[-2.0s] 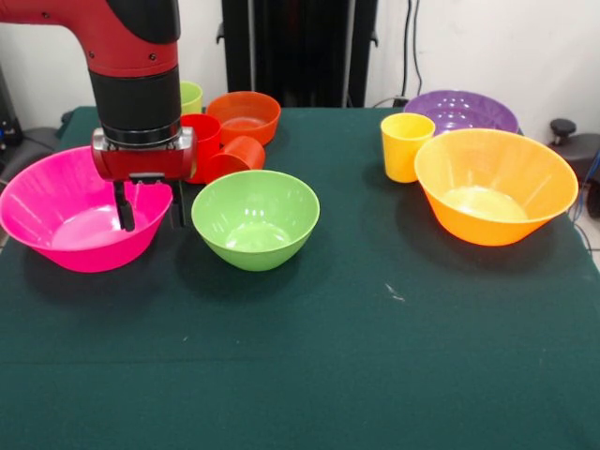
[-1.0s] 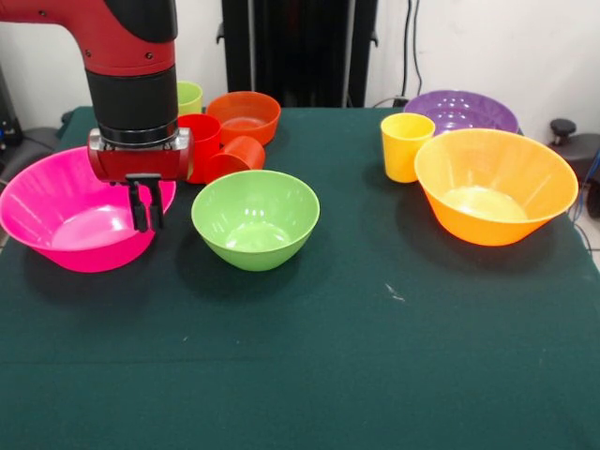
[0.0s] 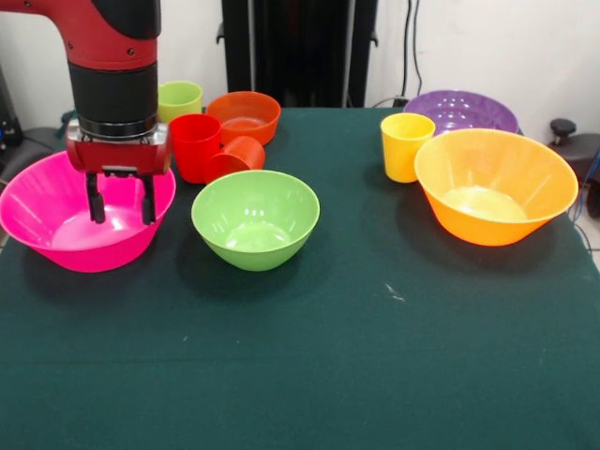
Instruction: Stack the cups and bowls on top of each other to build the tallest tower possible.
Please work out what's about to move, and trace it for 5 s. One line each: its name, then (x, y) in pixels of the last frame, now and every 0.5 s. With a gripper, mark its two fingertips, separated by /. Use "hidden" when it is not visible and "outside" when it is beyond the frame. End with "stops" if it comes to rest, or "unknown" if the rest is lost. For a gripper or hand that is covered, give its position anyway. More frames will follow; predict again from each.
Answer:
gripper: (145, 223)/(108, 222) (139, 226)/(103, 224) (140, 229)/(105, 227) (124, 213)/(87, 209) (102, 199)/(62, 193) (105, 197)/(65, 192) (118, 196)/(79, 191) (126, 197)/(89, 192) (137, 197)/(100, 193) (144, 197)/(107, 194) (155, 198)/(118, 195)

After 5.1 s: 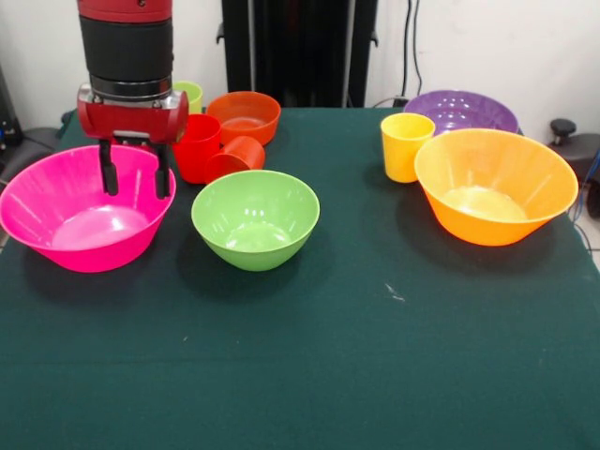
gripper: (159, 198)/(122, 195) (180, 195)/(144, 193) (185, 198)/(149, 197) (201, 214)/(167, 213) (210, 218)/(176, 218) (199, 209)/(164, 208) (189, 202)/(152, 200) (198, 208)/(162, 207) (199, 209)/(164, 208) (196, 209)/(161, 208) (175, 218)/(139, 216)

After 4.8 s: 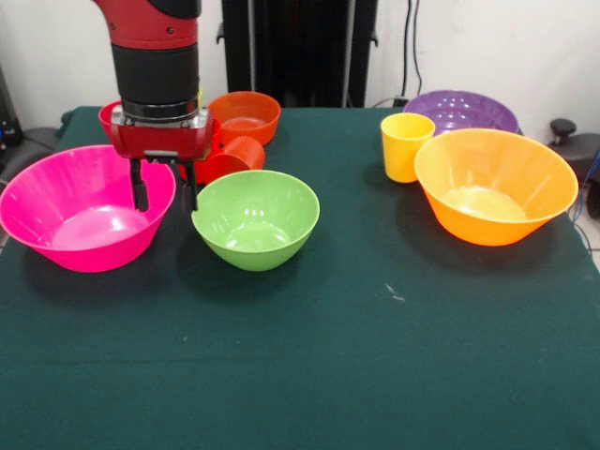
large pink bowl: (87, 208) (87, 208) (87, 208) (77, 213) (71, 220) (53, 223) (59, 220) (73, 209) (100, 182) (115, 144) (106, 95)
gripper: (187, 212)/(152, 210) (166, 228)/(131, 225) (173, 243)/(140, 241) (155, 248)/(146, 248) (147, 245)/(138, 245) (131, 228)/(128, 228) (111, 207)/(111, 207) (122, 188)/(122, 188) (164, 163)/(164, 163) (184, 125)/(184, 125) (165, 66)/(165, 66)

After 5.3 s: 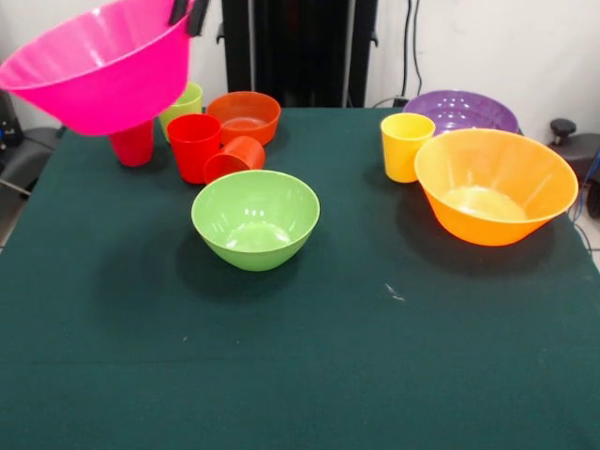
large pink bowl: (100, 65) (191, 69) (176, 75) (152, 77) (158, 92) (167, 105) (176, 106) (182, 99) (182, 94) stops
gripper: (193, 33)/(193, 33) (279, 36)/(279, 36) (251, 47)/(251, 47) (226, 53)/(226, 53) (231, 75)/(231, 75) (236, 94)/(236, 94) (247, 95)/(247, 95) (255, 84)/(255, 84) (252, 78)/(252, 78) stops

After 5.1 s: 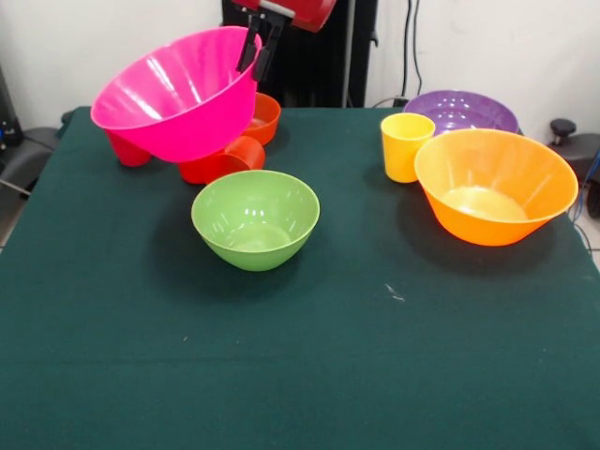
large pink bowl: (179, 95) (189, 102) (197, 113) (203, 121) (210, 126) (211, 132) (213, 144) (218, 149) (225, 151) (230, 154) (231, 156)
gripper: (253, 79)/(253, 79) (263, 85)/(263, 85) (269, 100)/(269, 100) (271, 111)/(271, 111) (283, 115)/(283, 115) (283, 118)/(283, 118) (284, 134)/(284, 134) (293, 145)/(293, 145) (300, 143)/(300, 143) stops

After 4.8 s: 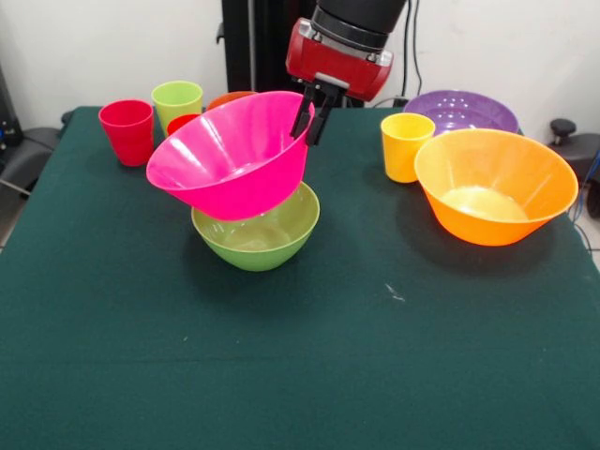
large pink bowl: (232, 156) (231, 157) (232, 166) (247, 184) (255, 192) stops
gripper: (304, 144)/(304, 144) (304, 145)/(304, 145) (304, 149)/(304, 149) (322, 157)/(287, 145) (319, 158)/(282, 145) (318, 155)/(281, 142) (319, 130)/(282, 116) (331, 114)/(296, 102) (351, 111)/(317, 99) (361, 114)/(328, 102) (369, 121)/(338, 110)

